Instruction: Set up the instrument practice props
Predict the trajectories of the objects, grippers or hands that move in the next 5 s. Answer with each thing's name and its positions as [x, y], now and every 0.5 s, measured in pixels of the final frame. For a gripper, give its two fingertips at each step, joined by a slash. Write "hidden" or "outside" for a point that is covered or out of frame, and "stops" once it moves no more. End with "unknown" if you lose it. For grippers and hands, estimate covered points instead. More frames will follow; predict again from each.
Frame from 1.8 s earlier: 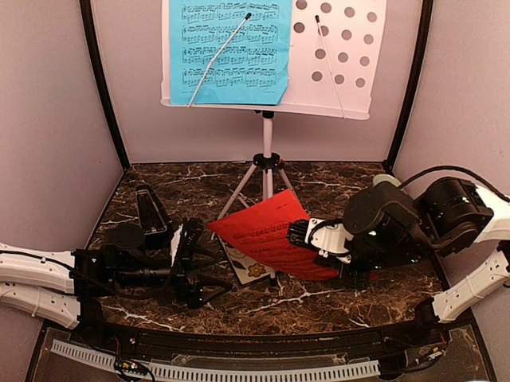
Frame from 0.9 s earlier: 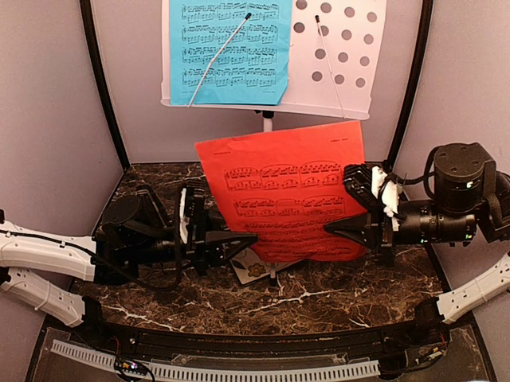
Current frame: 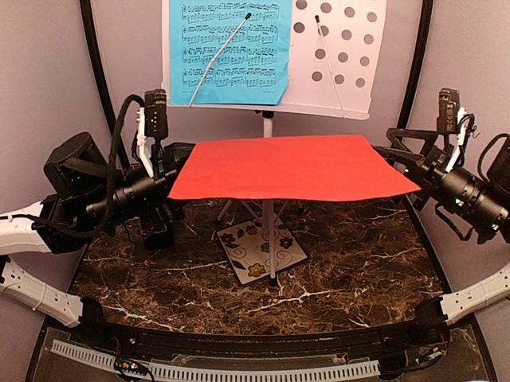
red sheet music: [288, 169] [299, 164] [308, 144] [304, 135] [248, 69] [232, 39] [239, 38] [248, 35] [276, 41] [301, 47] [309, 48]
left gripper: [212, 155]/[209, 150] [240, 173]/[236, 168] [251, 174]/[243, 161] [262, 158]/[256, 150] [218, 57]/[215, 55] [207, 7]/[204, 6] [212, 2]/[209, 0] [218, 4]/[215, 1] [251, 14]/[248, 13] [281, 23]/[278, 21] [288, 29]/[284, 26]
right gripper: [370, 147]/[373, 148] [352, 153]/[355, 151] [348, 147]/[352, 144] [342, 142]/[346, 140] [350, 74]/[369, 71] [330, 46]/[344, 44] [319, 46]/[325, 44] [320, 47]/[324, 45] [315, 47]/[319, 45] [310, 47]/[314, 45] [308, 47]/[312, 44]

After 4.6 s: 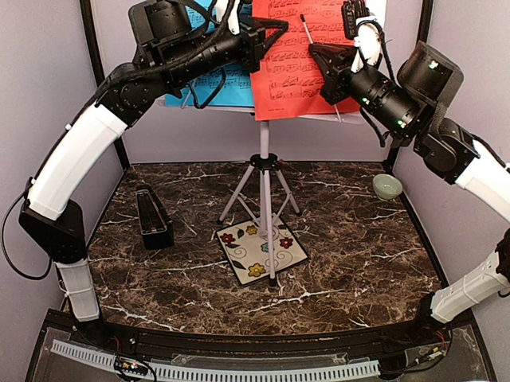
red sheet music: [307, 48] [310, 48] [314, 49] [317, 49] [321, 48] [322, 46] [321, 48] [321, 49] [330, 53] [338, 57] [290, 54]
blue sheet music: [224, 47] [223, 47] [222, 47] [222, 47] [222, 47] [222, 47] [222, 47] [222, 47] [226, 48] [231, 48] [175, 58]
white tripod music stand: [265, 130] [265, 130] [264, 130] [264, 130] [264, 130] [264, 130] [264, 130] [264, 130] [267, 130] [270, 131] [239, 138]
left gripper: [288, 25]/[285, 23] [288, 30]/[284, 27] [288, 34]/[282, 30] [288, 39]/[281, 34] [282, 34]/[278, 30] [284, 36]/[277, 31] [269, 78]/[245, 62] [240, 141]/[212, 119] [224, 200]/[197, 180] [209, 214]/[190, 204] [210, 213]/[191, 203]
right gripper: [308, 47]/[312, 45] [308, 47]/[312, 44] [308, 46]/[312, 44] [308, 46]/[312, 44] [308, 46]/[312, 44] [304, 49]/[314, 44] [305, 74]/[325, 62] [302, 118]/[328, 96] [305, 139]/[330, 118] [309, 145]/[333, 126] [273, 154]/[299, 122]

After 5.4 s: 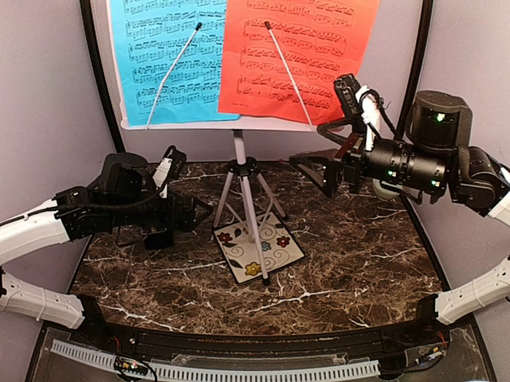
red sheet music: [295, 54] [309, 53] [309, 53] [309, 53] [309, 53] [313, 50] [319, 46] [324, 42] [330, 37] [336, 39] [338, 39]
blue sheet music: [178, 57] [201, 51] [202, 51] [202, 51] [202, 51] [210, 50] [223, 47] [236, 45] [253, 41] [258, 41] [260, 40]
white tripod music stand: [240, 138] [250, 134] [250, 134] [250, 134] [250, 134] [256, 131] [265, 126] [273, 121] [284, 113] [288, 112] [288, 110]
left gripper: [213, 209]/[193, 199] [219, 209]/[198, 197] [214, 205]/[194, 196] [221, 219]/[207, 210] [227, 218]/[218, 208] [234, 217]/[226, 206] [241, 214]/[233, 204] [248, 212]/[240, 203] [257, 205]/[249, 197] [257, 201]/[250, 193] [252, 199]/[246, 191]
right gripper: [289, 160]/[318, 128] [307, 158]/[335, 131] [317, 179]/[334, 151] [297, 246]/[311, 226] [268, 255]/[280, 244] [266, 254]/[276, 247] [280, 248]/[289, 240] [294, 243]/[301, 234] [308, 231]/[314, 223] [304, 225]/[310, 218] [300, 219]/[308, 213]

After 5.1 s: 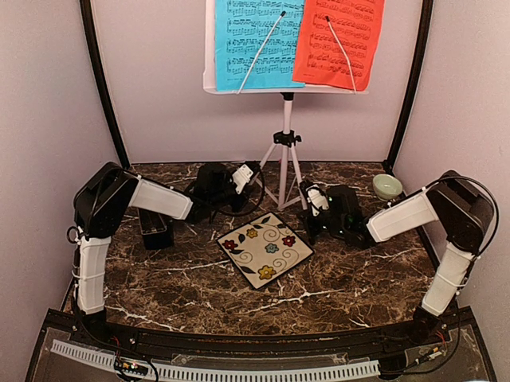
black metronome: [155, 220] [155, 220] [155, 220] [155, 220] [155, 220] [155, 220] [158, 223] [161, 226] [177, 233] stops
left gripper: [251, 198]/[245, 190] [244, 200]/[238, 191] [203, 193]/[198, 181] [162, 187]/[159, 170] [158, 197]/[156, 181] [160, 211]/[157, 195] [160, 219]/[157, 202] [164, 225]/[161, 206] [189, 238]/[182, 221] [183, 225]/[176, 211] [176, 213]/[170, 201]
right gripper: [300, 218]/[308, 212] [301, 225]/[309, 215] [300, 219]/[310, 212] [299, 213]/[311, 209] [299, 210]/[311, 206] [299, 210]/[311, 206] [298, 210]/[310, 206] [295, 209]/[307, 204] [283, 210]/[297, 202] [267, 213]/[284, 200] [253, 216]/[273, 197]

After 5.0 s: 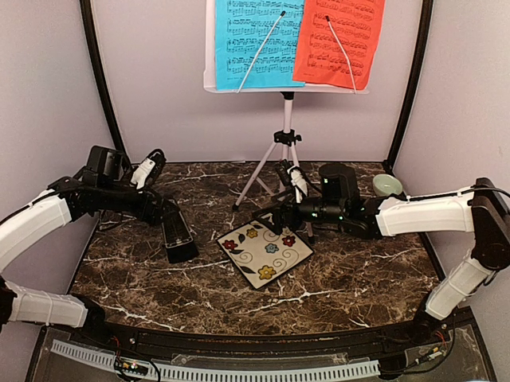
black metronome: [177, 233] [177, 233] [183, 240] [207, 271] [213, 273] [216, 275] [216, 275] [232, 263] [252, 249] [269, 244] [271, 258]
left gripper: [177, 212]/[170, 201] [163, 228]/[175, 209] [167, 231]/[178, 213] [199, 258]/[207, 239] [199, 237]/[191, 210] [191, 219]/[173, 193] [187, 218]/[168, 196] [191, 234]/[177, 208] [195, 254]/[188, 221] [200, 274]/[199, 233] [226, 287]/[230, 239]
right gripper: [253, 216]/[273, 197] [252, 217]/[272, 197] [251, 217]/[271, 198] [250, 220]/[269, 199] [234, 235]/[248, 211] [216, 256]/[228, 230] [201, 276]/[210, 253] [220, 266]/[225, 242] [244, 252]/[243, 227] [266, 249]/[259, 223] [269, 267]/[261, 239]

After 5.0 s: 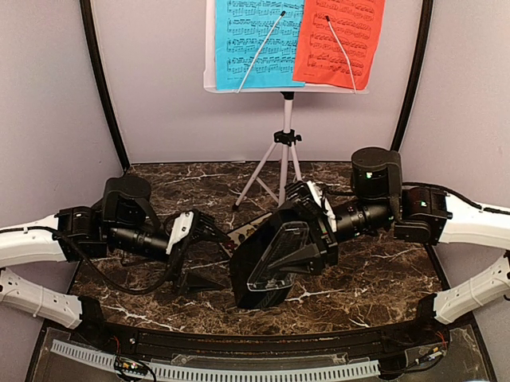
black metronome: [271, 258] [271, 259] [272, 257] [245, 253] [208, 259] [195, 259] [195, 259] [195, 259] [195, 259] [196, 255] [193, 224]
left gripper: [226, 287]/[231, 240] [236, 282]/[239, 249] [236, 276]/[239, 256] [205, 224]/[191, 200] [181, 203]/[167, 197] [172, 205]/[160, 199] [176, 216]/[164, 208] [194, 252]/[185, 233] [191, 258]/[186, 237] [193, 256]/[188, 236] [193, 229]/[193, 207]
right gripper: [269, 267]/[261, 239] [268, 267]/[261, 239] [267, 265]/[261, 237] [232, 253]/[237, 229] [189, 252]/[199, 237] [178, 254]/[193, 240] [188, 250]/[204, 238] [218, 244]/[236, 232] [228, 243]/[245, 232] [232, 259]/[246, 246] [224, 247]/[239, 240]

